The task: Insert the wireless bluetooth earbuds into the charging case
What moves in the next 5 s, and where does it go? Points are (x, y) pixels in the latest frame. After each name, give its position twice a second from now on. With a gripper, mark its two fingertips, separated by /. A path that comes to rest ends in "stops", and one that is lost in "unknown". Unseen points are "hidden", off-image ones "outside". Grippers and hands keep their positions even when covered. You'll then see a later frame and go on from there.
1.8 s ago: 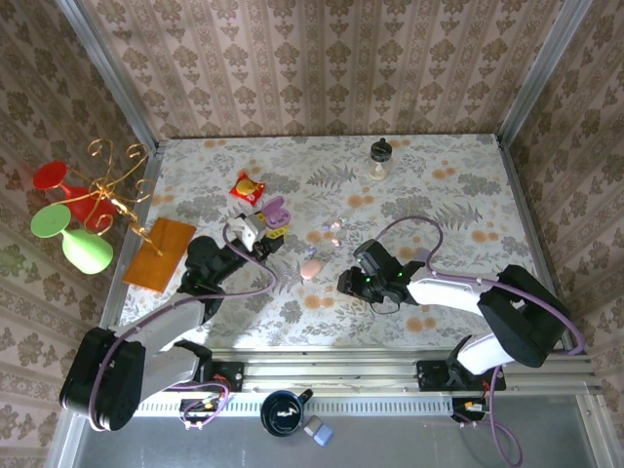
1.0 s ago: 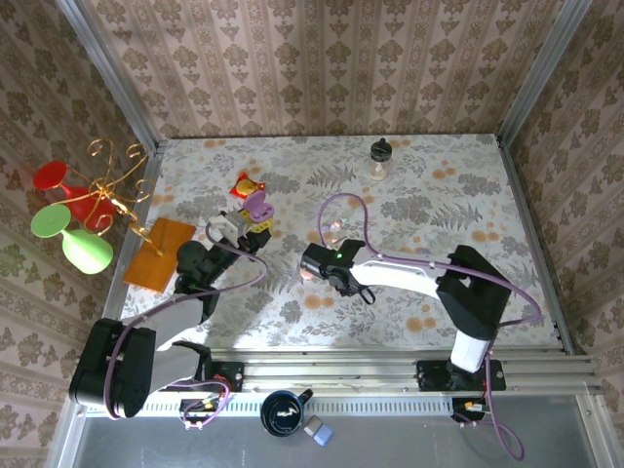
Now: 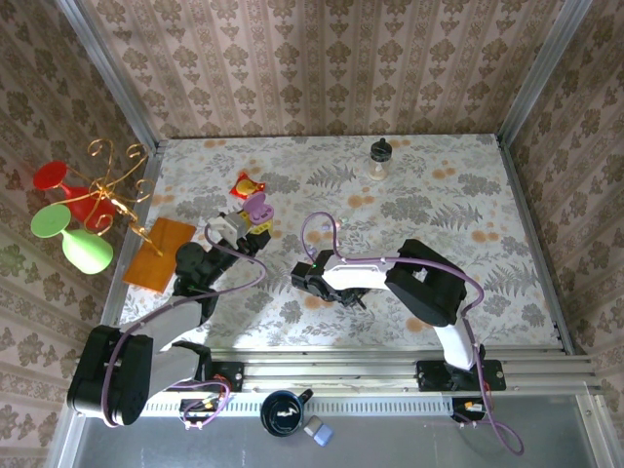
purple charging case: (258, 209) (264, 216) (269, 222) (273, 226) (282, 233) (297, 242) (307, 251) stops
robot's left gripper: (261, 211)/(270, 219) (264, 215)/(273, 223) (274, 225)/(281, 236) (277, 228)/(283, 239) (282, 233)/(288, 245) (298, 241)/(302, 253) (310, 253)/(312, 266) (311, 254)/(312, 267) stops
robot's right gripper: (365, 287)/(370, 281) (368, 284)/(373, 279) (376, 283)/(382, 279) (367, 284)/(373, 280) (359, 273)/(366, 271) (338, 256)/(343, 254) (321, 255)/(325, 252) (314, 258)/(318, 254) (314, 259)/(319, 255) (315, 258)/(327, 247) (306, 248)/(320, 235)

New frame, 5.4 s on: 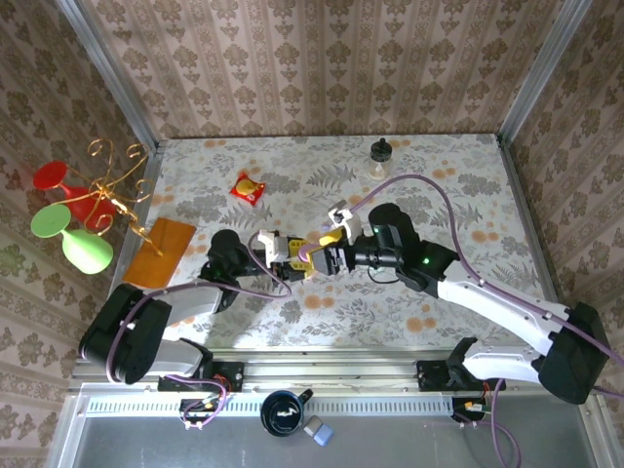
purple charging case: (311, 252) (316, 242) (318, 237) (325, 234) (359, 227) (375, 219) stops
pink charging case: (311, 269) (311, 269) (311, 269) (311, 269) (311, 269) (311, 268) (312, 267) (313, 267) (314, 266) (317, 264) (325, 260)
robot's left gripper: (315, 251)/(316, 263) (316, 236)/(320, 248) (322, 233)/(326, 245) (320, 228)/(327, 247) (304, 227)/(322, 258) (295, 246)/(318, 272) (294, 249)/(318, 272) (298, 258)/(320, 276) (306, 266)/(316, 275) (312, 262)/(320, 272) (323, 254)/(329, 267)
robot's right gripper: (308, 253)/(321, 241) (325, 238)/(336, 239) (322, 234)/(325, 238) (326, 231)/(328, 234) (365, 228)/(369, 230) (375, 215)/(381, 219) (374, 211)/(389, 221) (381, 202)/(400, 214) (385, 207)/(404, 218) (380, 216)/(398, 224) (345, 257)/(358, 261)

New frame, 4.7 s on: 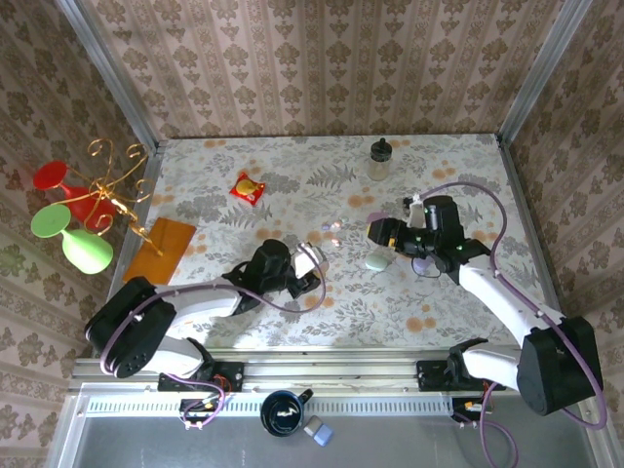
pink charging case: (318, 263) (327, 261) (330, 262) (331, 256) (334, 242) (333, 233) (327, 231) (321, 230) stops
robot's left gripper: (316, 262)/(322, 273) (326, 256)/(331, 268) (329, 259)/(334, 272) (328, 258)/(333, 271) (316, 243)/(331, 272) (310, 231)/(325, 260) (313, 219)/(324, 243) (319, 227)/(325, 245) stops
robot's right gripper: (368, 231)/(383, 237) (335, 259)/(347, 262) (332, 259)/(339, 261) (330, 262)/(335, 263) (339, 248)/(342, 250) (340, 222)/(340, 225) (330, 221)/(329, 226) (327, 226)/(326, 231) stops

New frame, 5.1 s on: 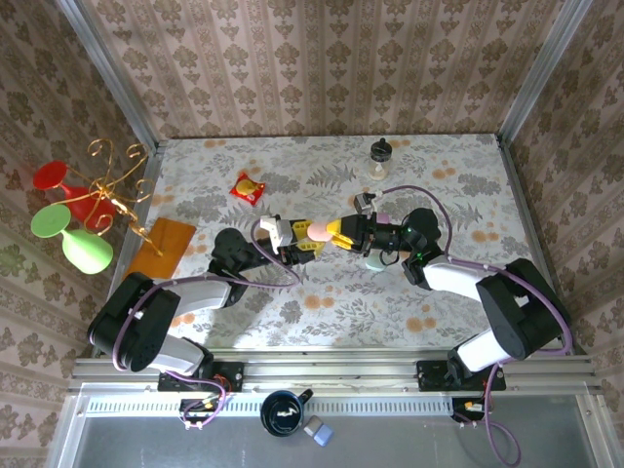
pink charging case: (321, 231) (324, 237) (322, 245) (322, 244) (321, 247) (322, 253) stops
robot's left gripper: (321, 230)/(324, 242) (322, 236)/(325, 247) (321, 246)/(323, 256) (321, 246)/(323, 256) (321, 249)/(323, 259) (322, 256)/(323, 267) (322, 259)/(322, 270) (324, 255)/(324, 274) (325, 255)/(325, 276) stops
robot's right gripper: (327, 229)/(326, 233) (340, 219)/(345, 227) (331, 256)/(348, 236) (325, 253)/(346, 230) (331, 239)/(355, 220) (327, 246)/(340, 228) (323, 246)/(324, 243) stops

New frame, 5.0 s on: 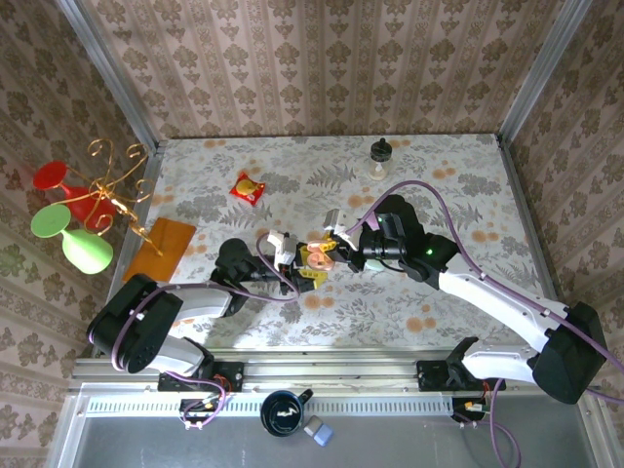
pink charging case: (320, 256) (320, 257) (321, 257) (319, 256) (312, 249) (306, 241) (303, 240) (304, 242) stops
robot's left gripper: (327, 259)/(327, 274) (327, 258)/(327, 274) (327, 257)/(327, 273) (327, 259)/(328, 271) (325, 256)/(326, 268) (310, 244)/(314, 254) (307, 243)/(311, 254) (307, 244)/(311, 255) (310, 247)/(313, 258) stops
robot's right gripper: (321, 246)/(321, 244) (321, 247)/(322, 244) (322, 247)/(322, 244) (322, 246)/(323, 243) (321, 252)/(330, 229) (351, 223)/(369, 214) (336, 226)/(352, 225) (325, 234)/(339, 234) (325, 239)/(335, 239) (328, 242)/(334, 241) (327, 244)/(332, 243)

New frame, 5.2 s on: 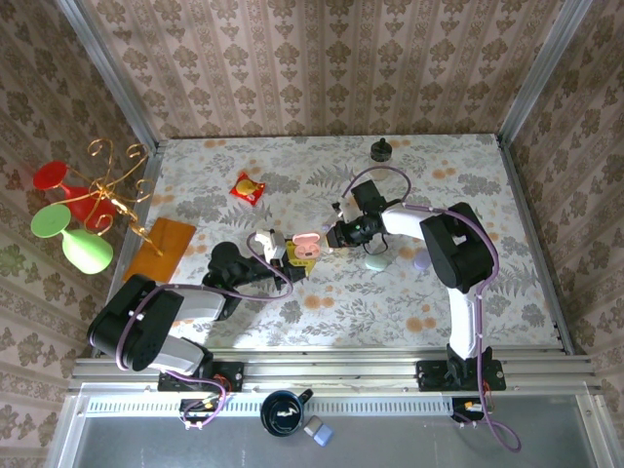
pink earbud: (331, 250) hidden hidden hidden (326, 241) (316, 249) (315, 251) (313, 251) (308, 249) stops
robot's right gripper: (327, 244)/(332, 244) (337, 243)/(342, 243) (361, 236)/(365, 235) (356, 232)/(360, 231) (325, 242)/(328, 240) (316, 248)/(318, 245) (316, 251)/(319, 247) (316, 248)/(326, 237) (330, 219)/(345, 216) stops

